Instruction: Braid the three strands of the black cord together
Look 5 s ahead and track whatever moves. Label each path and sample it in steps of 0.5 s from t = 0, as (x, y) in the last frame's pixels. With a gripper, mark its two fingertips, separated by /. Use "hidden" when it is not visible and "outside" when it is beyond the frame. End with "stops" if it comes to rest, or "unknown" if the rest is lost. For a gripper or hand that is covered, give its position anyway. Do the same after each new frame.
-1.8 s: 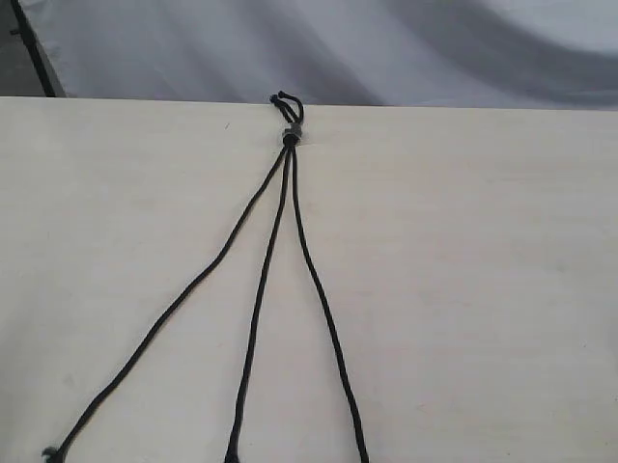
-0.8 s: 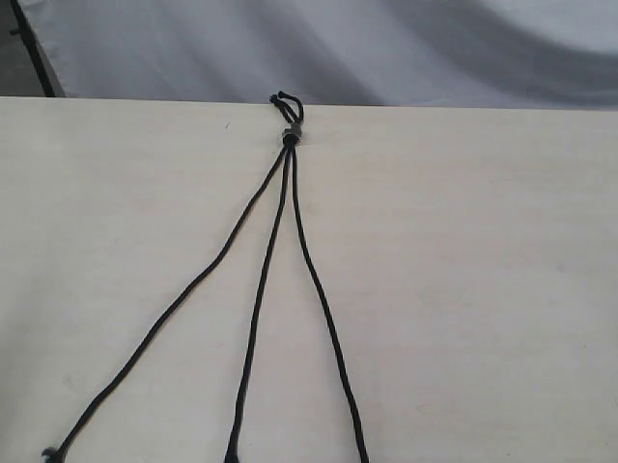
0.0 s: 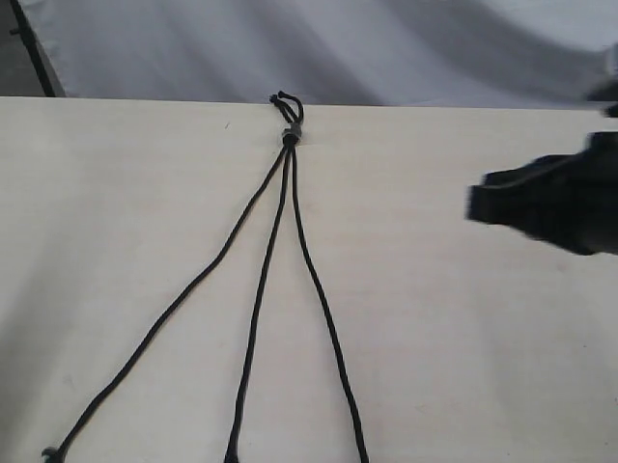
black three-strand cord: (253, 292) (253, 292) (257, 292) (277, 272) (305, 272) (312, 280) (313, 281) (311, 281) (300, 275) (263, 258) (263, 263)
robot's left gripper: outside outside outside outside (15, 209)/(15, 209) (60, 201)/(107, 208) (257, 247)/(309, 274) (347, 330)/(395, 365) (354, 351)/(356, 353) (142, 169)/(144, 170) (165, 269)/(166, 270)
robot's right gripper: (489, 188)/(489, 188) (218, 332)/(262, 306) (237, 362)/(256, 349) (275, 228)/(277, 226) (494, 238)/(496, 237) (483, 282)/(495, 281) (486, 191)/(544, 181) (480, 177)/(536, 164) (477, 174)/(533, 161) (476, 173)/(532, 161) (470, 166)/(525, 155)

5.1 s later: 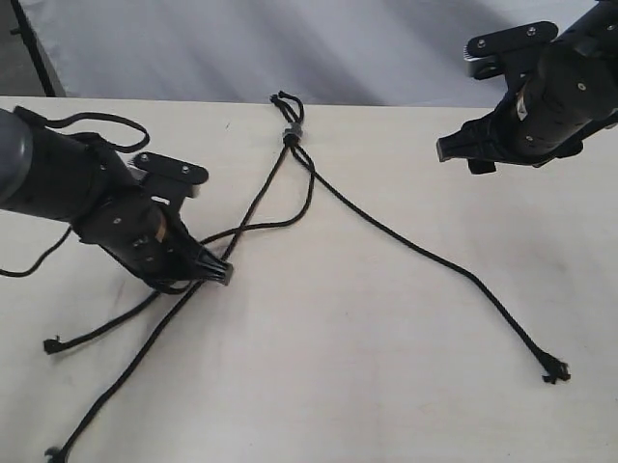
black three-strand cord: (265, 265) (286, 266) (300, 270) (298, 278) (298, 279) (308, 277) (324, 264) (327, 265) (304, 272) (298, 279) (328, 283)
robot's left gripper: (180, 279)/(182, 279) (305, 307)/(306, 309) (168, 243)/(170, 244) (154, 299)/(159, 301) (155, 211)/(190, 227) (149, 146)/(149, 147) stops
robot's right gripper: (470, 166)/(525, 154) (469, 165)/(524, 154) (468, 164)/(523, 152) (465, 165)/(520, 156) (338, 238)/(387, 221) (309, 342)/(327, 331) (427, 208)/(429, 206) (445, 266)/(448, 264) (304, 334)/(305, 331) (411, 198)/(413, 196) (475, 256)/(477, 255)

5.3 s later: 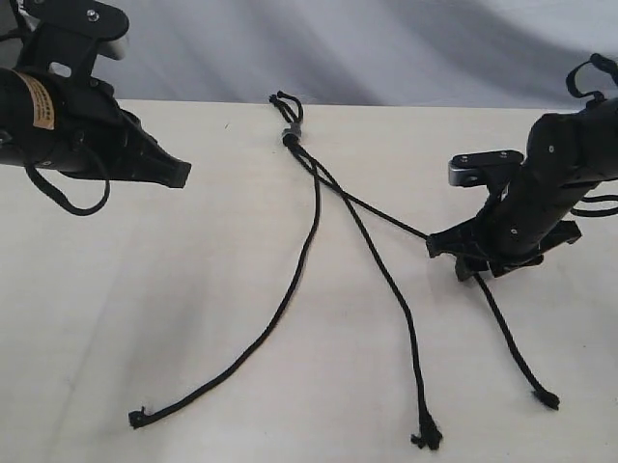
black three-strand cord: (346, 286) (346, 286) (346, 286) (325, 271) (299, 266) (302, 272) (314, 274) (300, 270) (296, 275) stops
robot's left gripper: (155, 152)/(155, 152) (305, 278)/(340, 301) (409, 315)/(451, 344) (400, 339)/(402, 341) (159, 211)/(161, 213) (278, 355)/(280, 357) (264, 289)/(266, 291) (147, 275)/(149, 276) (135, 278)/(177, 299) (88, 130)/(141, 151) (13, 120)/(72, 131)
robot's right gripper: (457, 275)/(491, 271) (469, 163)/(537, 149) (522, 149)/(594, 143) (516, 142)/(587, 140) (508, 139)/(579, 139) (462, 142)/(528, 136) (462, 142)/(528, 136) (460, 142)/(527, 137) (375, 169)/(439, 157) (298, 247)/(361, 217) (270, 359)/(326, 316)

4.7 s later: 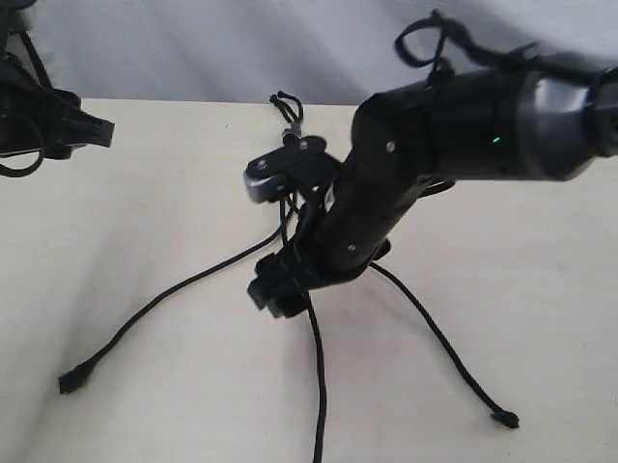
black three-strand cord: (296, 275) (295, 276) (309, 277) (319, 275) (318, 276) (308, 278) (302, 280) stops
robot's left gripper: (35, 120)/(93, 134) (13, 119)/(72, 131) (13, 119)/(73, 131) (13, 119)/(73, 131) (13, 119)/(73, 131) (14, 119)/(73, 130) (16, 120)/(76, 130) (18, 119)/(77, 129) (61, 137)/(116, 145) (204, 212)/(251, 237) (288, 304)/(331, 340)
robot's right gripper: (274, 305)/(334, 267) (287, 361)/(320, 334) (314, 305)/(316, 303) (395, 257)/(396, 256) (385, 303)/(386, 302) (322, 278)/(322, 277) (400, 288)/(401, 286) (388, 301)/(405, 288) (365, 223)/(429, 169) (378, 181)/(446, 122) (481, 128)/(570, 107)

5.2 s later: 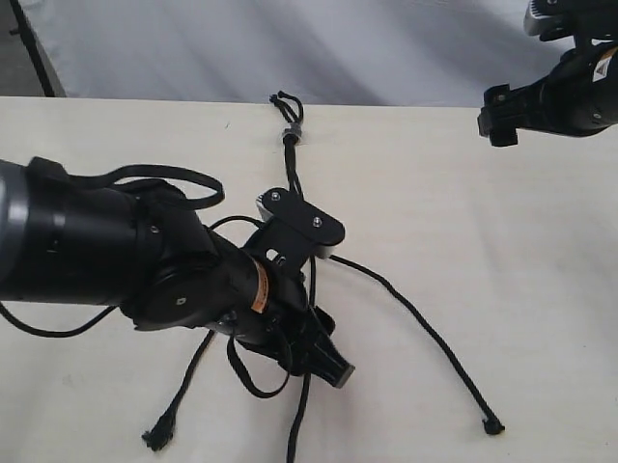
black three-strand cord: (303, 281) (304, 281) (292, 261) (291, 272) (321, 286) (326, 288) (324, 288) (314, 284) (303, 281) stops
robot's left gripper: (292, 321)/(334, 358) (313, 357)/(345, 389) (250, 255)/(251, 257) (205, 308)/(206, 309) (339, 408)/(340, 408) (270, 330)/(270, 330) (314, 393)/(348, 431) (270, 328)/(271, 330) (195, 309)/(198, 312) (140, 231)/(182, 257) (93, 130)/(95, 130)
robot's right gripper: (482, 127)/(572, 110) (482, 127)/(571, 111) (481, 127)/(571, 111) (481, 127)/(571, 111) (481, 127)/(571, 111) (480, 125)/(570, 109) (471, 145)/(556, 129) (471, 144)/(556, 129) (470, 152)/(555, 139) (353, 251)/(427, 207) (283, 410)/(344, 335)

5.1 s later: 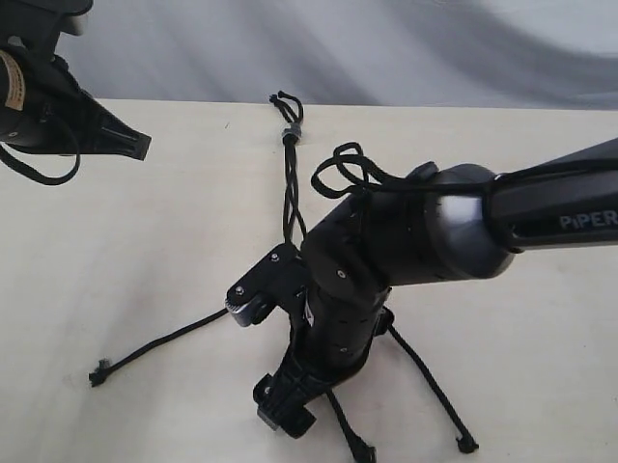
black three-strand cord: (300, 280) (303, 273) (308, 270) (294, 276) (275, 283) (281, 283) (280, 286) (276, 279) (272, 272) stops
robot's left gripper: (93, 130)/(95, 130) (93, 130)/(95, 130) (93, 130)/(95, 130) (93, 130)/(95, 130) (93, 130)/(95, 131) (102, 140)/(104, 140) (273, 305)/(287, 319) (283, 386)/(304, 410) (291, 350)/(291, 351) (219, 315)/(220, 315) (290, 411)/(290, 411)
robot's right gripper: (288, 420)/(348, 346) (327, 363)/(329, 361) (383, 274)/(384, 272) (350, 364)/(351, 362) (325, 323)/(326, 320) (352, 349)/(378, 289) (432, 136)/(509, 89) (435, 140)/(510, 96) stops

